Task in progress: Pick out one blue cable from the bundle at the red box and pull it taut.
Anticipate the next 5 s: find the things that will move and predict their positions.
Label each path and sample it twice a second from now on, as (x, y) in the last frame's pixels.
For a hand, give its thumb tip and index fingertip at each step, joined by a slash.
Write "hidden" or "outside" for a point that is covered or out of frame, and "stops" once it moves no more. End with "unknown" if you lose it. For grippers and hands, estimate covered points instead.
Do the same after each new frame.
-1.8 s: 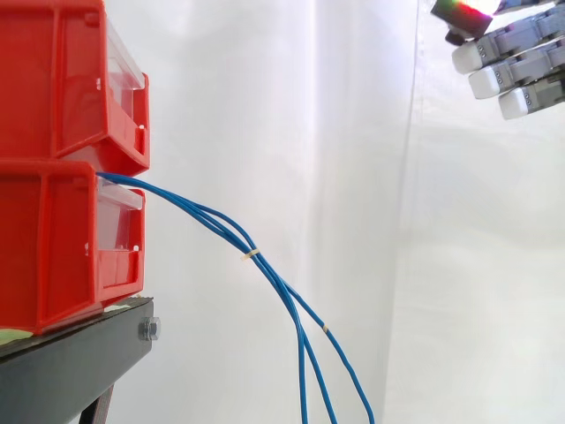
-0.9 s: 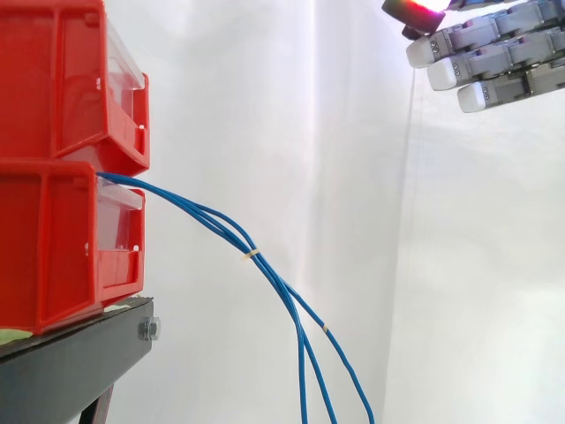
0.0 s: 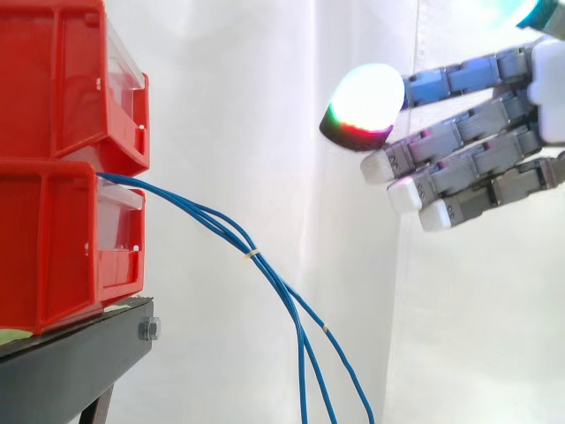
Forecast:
blue cable with yellow mark: (269, 269) (269, 269) (269, 269) (269, 269) (269, 269) (269, 269) (269, 269) (274, 267) (277, 266) (282, 266) (275, 268)
five-fingered robot hand: (473, 0)/(349, 100) (442, 60)/(316, 160) (415, 122)/(290, 222) (335, 178)/(217, 273) (318, 187)/(197, 295) (316, 209)/(211, 309) (315, 214)/(223, 308) (318, 201)/(223, 286) (321, 193)/(223, 271) (321, 212)/(237, 276) (328, 191)/(237, 273)

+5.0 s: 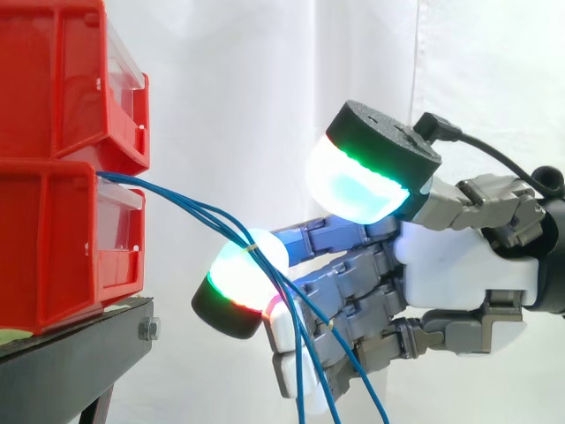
blue cable with yellow mark: (275, 268) (269, 270) (275, 269) (281, 268) (283, 268) (298, 258) (319, 244) (343, 226) (376, 194) (379, 154) (367, 133)
blue cable bundle: (257, 253) (252, 256) (256, 253) (259, 250) (259, 249) (276, 243) (286, 220) (310, 198) (353, 177) (381, 152) (388, 138)
five-fingered robot hand: (328, 191)/(237, 273) (305, 208)/(211, 288) (293, 213)/(207, 283) (281, 218)/(203, 278) (277, 239)/(203, 277) (297, 210)/(218, 265) (306, 195)/(240, 240) (330, 196)/(280, 222) (390, 185)/(347, 208) (434, 165)/(398, 188) (446, 151)/(412, 175)

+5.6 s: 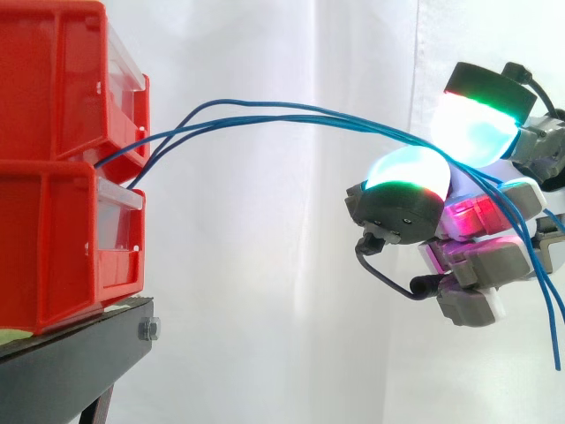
blue cable with yellow mark: (360, 126) (365, 124) (370, 122) (387, 126) (405, 133) (394, 126) (406, 138) (404, 139) (407, 127) (402, 137) (402, 138)
blue cable bundle: (387, 132) (383, 127) (378, 123) (378, 123) (381, 124) (371, 117) (388, 121) (388, 128) (383, 123) (378, 130) (373, 131)
five-fingered robot hand: (451, 144)/(414, 170) (449, 137)/(413, 165) (446, 131)/(412, 161) (441, 132)/(410, 160) (448, 137)/(411, 160) (474, 144)/(413, 155) (432, 128)/(407, 155) (431, 139)/(410, 162) (475, 152)/(415, 148) (439, 117)/(411, 158) (420, 127)/(411, 158)

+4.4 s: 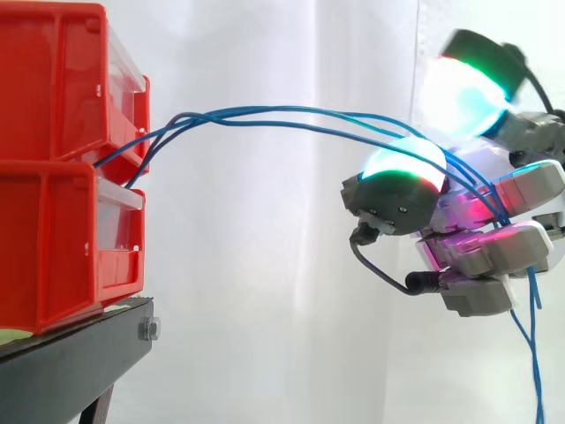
blue cable with yellow mark: (403, 137) (402, 137) (398, 136) (390, 127) (388, 123) (390, 131) (389, 126) (389, 120) (390, 114) (388, 95) (396, 85)
blue cable bundle: (379, 130) (374, 130) (369, 130) (364, 128) (360, 134) (362, 143) (361, 139) (356, 132) (350, 124) (342, 96) (336, 76)
five-fingered robot hand: (442, 115)/(411, 158) (424, 125)/(411, 158) (425, 134)/(410, 158) (454, 145)/(411, 151) (449, 135)/(409, 149) (418, 117)/(406, 160) (417, 130)/(408, 156) (418, 125)/(408, 150) (419, 120)/(408, 144) (412, 98)/(393, 119) (405, 85)/(386, 104)

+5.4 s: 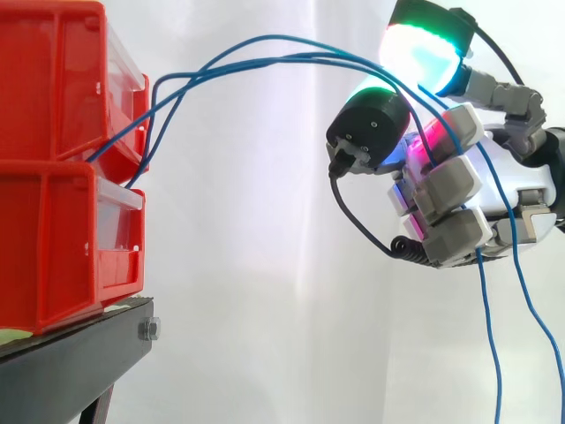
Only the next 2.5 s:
blue cable with yellow mark: (403, 77) (402, 69) (397, 49) stops
blue cable bundle: (331, 59) (325, 50) (321, 70) (321, 76) stops
five-fingered robot hand: (400, 74)/(381, 92) (395, 62)/(376, 79) (402, 40)/(385, 54) (403, 42)/(387, 57) stops

